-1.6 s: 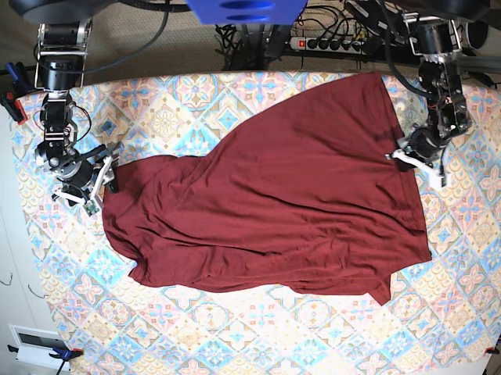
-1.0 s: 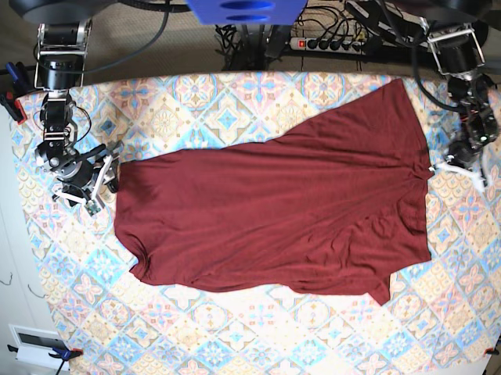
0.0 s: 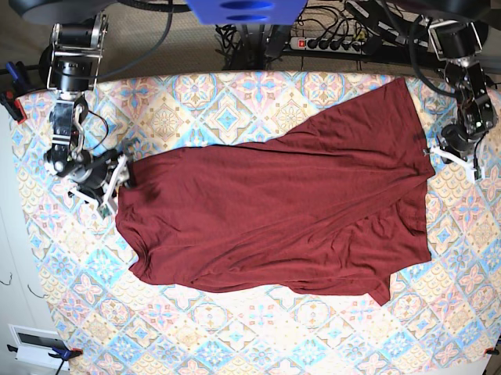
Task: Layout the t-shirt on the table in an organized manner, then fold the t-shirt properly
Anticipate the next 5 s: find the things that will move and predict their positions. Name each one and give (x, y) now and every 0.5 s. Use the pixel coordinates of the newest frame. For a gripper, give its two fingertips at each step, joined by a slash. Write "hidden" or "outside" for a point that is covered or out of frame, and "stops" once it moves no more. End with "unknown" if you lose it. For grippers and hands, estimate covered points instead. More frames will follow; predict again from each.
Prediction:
dark red long-sleeved t-shirt: (296, 207) (302, 207) (308, 206) (312, 205) (312, 206) (311, 206) (310, 206) (309, 206) (284, 206) stops
robot's left gripper: (442, 154)/(442, 154) (430, 134)/(430, 134) (427, 129)/(427, 129) (426, 130)/(426, 130) (424, 132)/(424, 132) (423, 134)/(423, 134) (423, 134)/(423, 134) (425, 134)/(425, 134) (424, 137)/(424, 137) (395, 134)/(390, 133) (364, 98)/(358, 97)
robot's right gripper: (131, 177)/(114, 185) (126, 202)/(125, 202) (151, 260)/(151, 261) (192, 269)/(180, 274) (144, 207)/(130, 217) (149, 176)/(135, 185) (173, 184)/(159, 192) (147, 210)/(146, 211) (87, 195)/(85, 196) (106, 223)/(104, 224) (106, 227)/(104, 228)

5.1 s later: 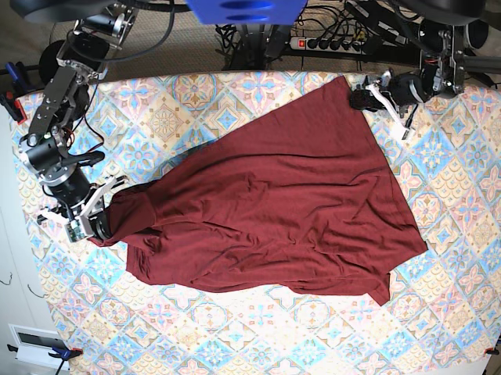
dark red long-sleeved t-shirt: (286, 205) (284, 214) (282, 224) (285, 232) (290, 234) stops
robot's left gripper: (362, 97)/(351, 95) (337, 99)/(316, 96) (359, 117)/(358, 117) (451, 182)/(451, 182) (459, 185)/(458, 185) (450, 187)/(449, 187) (449, 182)/(449, 182) (449, 178)/(448, 178) stops
robot's right gripper: (106, 229)/(104, 229) (106, 228)/(104, 228) (106, 228)/(104, 228) (146, 240)/(144, 241) (149, 235)/(132, 242) (207, 179)/(192, 192) (223, 149)/(211, 162) (232, 160)/(219, 173) (232, 172)/(219, 184) (244, 165)/(235, 175) (245, 150)/(244, 152)

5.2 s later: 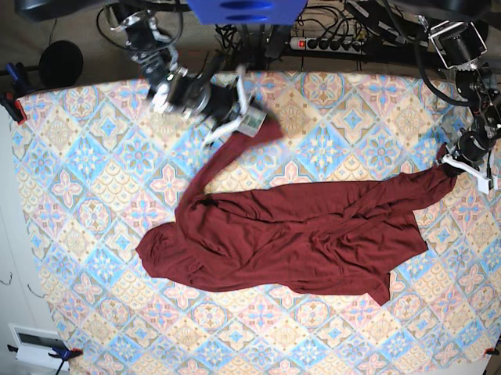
dark red long-sleeved t-shirt: (291, 230) (292, 225) (293, 224) (294, 223) (294, 222) (294, 218) (294, 215) (295, 213) (295, 213) (295, 213) (285, 205)
robot's left gripper: (446, 167)/(445, 168) (453, 151)/(452, 152) (454, 150)/(453, 151) (453, 149)/(452, 150) (452, 151)/(451, 151) (452, 150)/(451, 151) (446, 148)/(445, 149) (460, 144)/(459, 144) (460, 143)/(459, 143) (460, 144)/(459, 144) (449, 148)/(449, 148)
robot's right gripper: (261, 108)/(260, 110) (261, 115)/(260, 117) (239, 136)/(229, 157) (190, 198)/(177, 212) (215, 176)/(204, 189) (248, 124)/(248, 126) (239, 145)/(238, 148) (166, 219)/(153, 234) (194, 202)/(180, 214) (190, 209)/(187, 211) (132, 197)/(131, 198)

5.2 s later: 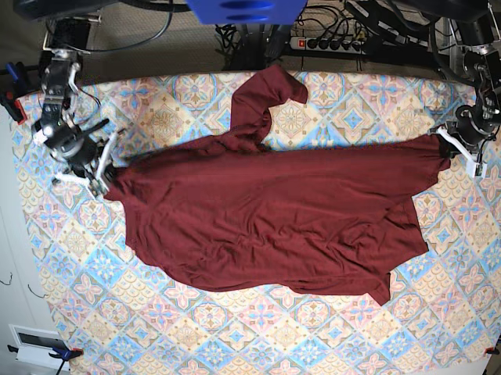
dark red long-sleeved t-shirt: (279, 199) (280, 195) (282, 194) (284, 193) (285, 193) (286, 193) (286, 193) (288, 193) (297, 195) stops
robot's left gripper: (445, 149)/(444, 149) (431, 125)/(430, 125) (437, 113)/(436, 113) (477, 125)/(457, 121) (473, 187)/(454, 190) (431, 222)/(413, 231) (411, 227)/(395, 239) (426, 256)/(425, 257) (450, 270)/(436, 277) (467, 219)/(448, 232) (469, 160)/(449, 172)
robot's right gripper: (110, 174)/(108, 175) (84, 142)/(82, 143) (124, 218)/(114, 225) (173, 221)/(164, 228) (187, 201)/(179, 207) (189, 201)/(181, 207) (189, 201)/(180, 207) (191, 194)/(183, 202) (195, 189)/(186, 197) (144, 181)/(133, 187) (124, 140)/(109, 149)

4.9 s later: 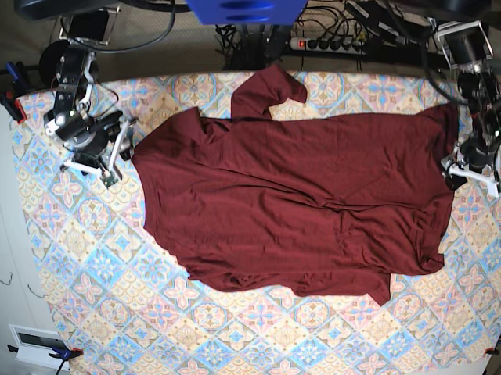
dark red long-sleeved t-shirt: (297, 195) (297, 195) (297, 195) (297, 195) (297, 195) (297, 195) (297, 195) (298, 195) (279, 183) (277, 172) (276, 193)
robot's left gripper: (467, 169)/(447, 181) (475, 116)/(456, 127) (456, 107)/(436, 117) (433, 116)/(427, 117) (429, 116)/(428, 116) (428, 119)/(427, 119) (428, 119)/(427, 119) (428, 119)/(427, 119) (426, 112)/(425, 112) (460, 117)/(458, 117) (452, 157)/(451, 157)
robot's right gripper: (123, 148)/(108, 157) (132, 130)/(117, 140) (134, 124)/(119, 133) (158, 122)/(144, 129) (150, 131)/(137, 138) (165, 130)/(152, 136) (167, 129)/(152, 136) (169, 130)/(166, 132) (127, 122)/(125, 123) (111, 103)/(108, 104) (104, 139)/(102, 140)

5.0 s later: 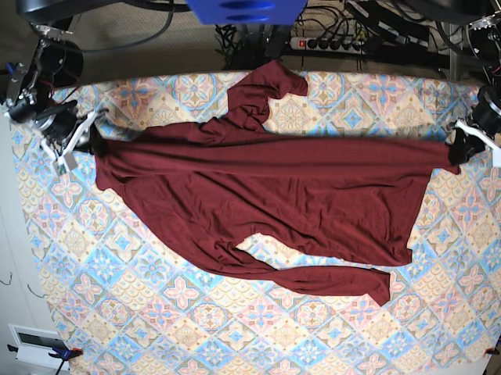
dark red long-sleeved t-shirt: (276, 193) (273, 196) (271, 199) (270, 199) (270, 199) (273, 198) (280, 191) (287, 173) (286, 176) (277, 183) (283, 172)
robot's left gripper: (452, 157)/(451, 157) (439, 180)/(437, 180) (436, 189)/(434, 189) (433, 185)/(432, 185) (433, 185)/(432, 185) (433, 185)/(432, 185) (436, 169)/(434, 169) (443, 145)/(442, 145) (443, 151)/(442, 151) (446, 175)/(445, 175) (438, 149)/(437, 149)
robot's right gripper: (104, 139)/(102, 140) (94, 154)/(91, 155) (91, 165)/(79, 167) (132, 139)/(116, 144) (150, 147)/(134, 152) (156, 156)/(147, 158) (140, 138)/(138, 138) (131, 119)/(130, 119) (120, 140)/(119, 140) (105, 142)/(104, 143) (122, 114)/(119, 115)

